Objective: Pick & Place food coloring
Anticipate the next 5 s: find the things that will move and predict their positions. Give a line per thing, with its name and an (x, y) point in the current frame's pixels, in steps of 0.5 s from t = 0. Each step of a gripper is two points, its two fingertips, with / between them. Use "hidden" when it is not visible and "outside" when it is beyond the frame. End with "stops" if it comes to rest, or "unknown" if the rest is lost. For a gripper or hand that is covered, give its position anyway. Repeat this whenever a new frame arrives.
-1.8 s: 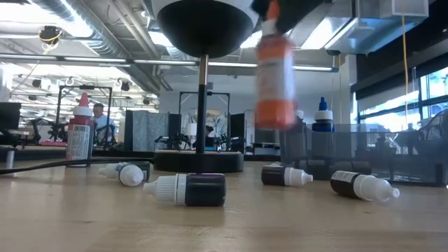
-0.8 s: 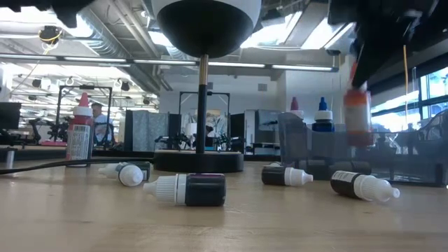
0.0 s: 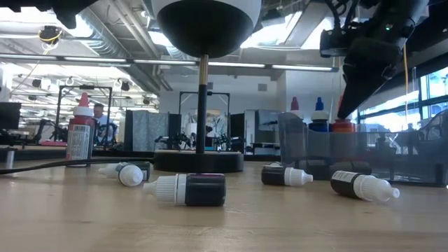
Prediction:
orange food coloring bottle: (342, 140) (342, 140) (342, 140) (342, 140) (342, 140) hidden hidden (384, 139) stops
purple food coloring bottle: (295, 138) (295, 138) (295, 138) (295, 138) (295, 138) (296, 136) (298, 134) (317, 138) (321, 139) stops
translucent gray bin: (365, 151) (365, 151) (365, 151) (365, 151) (365, 151) (366, 151) (368, 150) (374, 153) stops
robot's right gripper: (340, 118)/(340, 118) (338, 117)/(339, 118) (335, 100)/(335, 103) (325, 20)/(309, 49) (358, 113)/(362, 146) (340, 142)/(349, 165) (344, 178)/(353, 193) (340, 174)/(347, 191) (339, 174)/(344, 190) (347, 183)/(350, 193) (349, 188)/(351, 192)

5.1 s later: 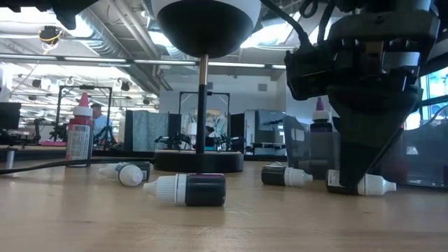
small dark dropper bottle: (359, 183) (348, 129) (358, 104) (381, 121) (397, 156) (397, 171) stops
robot's right gripper: (349, 188)/(350, 192) (352, 144)/(351, 148) (346, 90)/(345, 90) (378, 132)/(377, 129) (394, 156)/(393, 151) (380, 158)/(380, 154) (380, 153)/(381, 146) (311, 59)/(298, 62) (262, 71)/(248, 70) (258, 117)/(247, 113) (261, 132)/(254, 128)

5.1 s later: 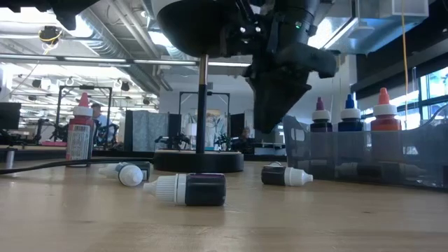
orange food coloring bottle: (386, 140) (397, 140) (408, 141) (419, 141) stops
blue food coloring bottle: (351, 140) (361, 140) (371, 141) (381, 141) (381, 141) (381, 141) (381, 141) (381, 141) (381, 141) hidden (381, 141)
purple food coloring bottle: (321, 139) (331, 140) (340, 141) (350, 141) stops
translucent gray bin: (375, 154) (383, 154) (390, 155) (398, 155) stops
small dark dropper bottle: (394, 171) (406, 172) (417, 172) (428, 173) stops
small dark dropper bottle: (276, 168) (276, 168) (276, 168) (276, 168) (275, 168) (273, 169) (274, 157) (299, 114) (364, 131) (368, 168) (361, 170)
robot's right gripper: (266, 133)/(259, 130) (303, 138)/(294, 134) (299, 127)/(289, 124) (280, 145)/(268, 141) (281, 166)/(266, 158) (283, 176)/(270, 168) (279, 170)/(273, 167) (322, 103)/(317, 103) (377, 132)/(373, 129) (385, 150)/(380, 145) (361, 110)/(352, 100)

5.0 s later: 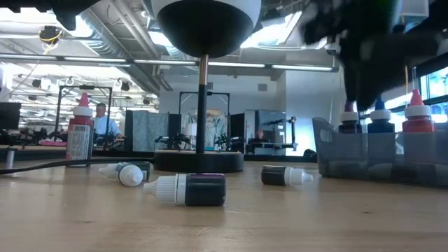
small dark dropper bottle: (361, 170) (361, 170) (361, 170) (361, 170) (351, 170) stops
robot's left gripper: outside outside outside (115, 29)/(105, 11) (114, 75)/(119, 64) (93, 111)/(100, 105) (78, 114)/(85, 110) (77, 116)/(83, 112) (77, 116)/(84, 112) (79, 115)/(80, 113) (92, 65)/(89, 52)
robot's right gripper: (361, 110)/(352, 100) (328, 46)/(326, 48) (326, 33)/(323, 37) (344, 18)/(334, 29) (346, 27)/(336, 37) stops

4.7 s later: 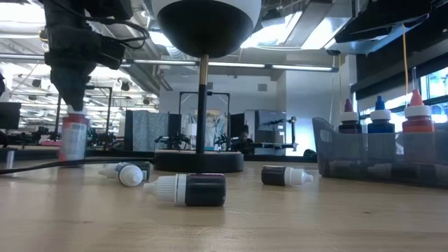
pink food coloring bottle: (74, 133) hidden hidden (326, 36) (333, 88) (336, 126) (340, 130) (347, 132) stops
robot's left gripper: (76, 113)/(77, 110) (91, 14)/outside outside outside (321, 78)/(326, 71) (324, 93)/(330, 84) (324, 93)/(332, 79) (291, 23)/outside outside outside outside
robot's right gripper: (347, 30)/(336, 39) (346, 30)/(336, 39) (346, 30)/(336, 38) (353, 45)/(343, 53) (357, 56)/(348, 63) (357, 56)/(348, 63) (358, 56)/(348, 64) (360, 56)/(350, 64) (362, 52)/(352, 62) (359, 20)/(340, 36) (353, 20)/(335, 36)

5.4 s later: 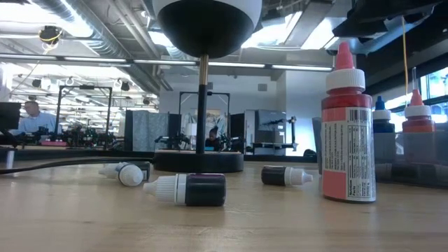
pink food coloring bottle: (347, 132) (347, 132) (347, 132) (347, 132) (346, 132) (342, 132) (339, 132) (361, 102) (411, 53) (447, 100) (447, 134)
robot's right gripper: (353, 17)/(334, 33) (323, 2)/(303, 16) (328, 0)/(297, 26) (350, 62)/(316, 79) (356, 81)/(323, 94) (355, 86)/(323, 96) (348, 88)/(325, 95) (368, 78)/(352, 84) (431, 14)/(422, 21) outside outside

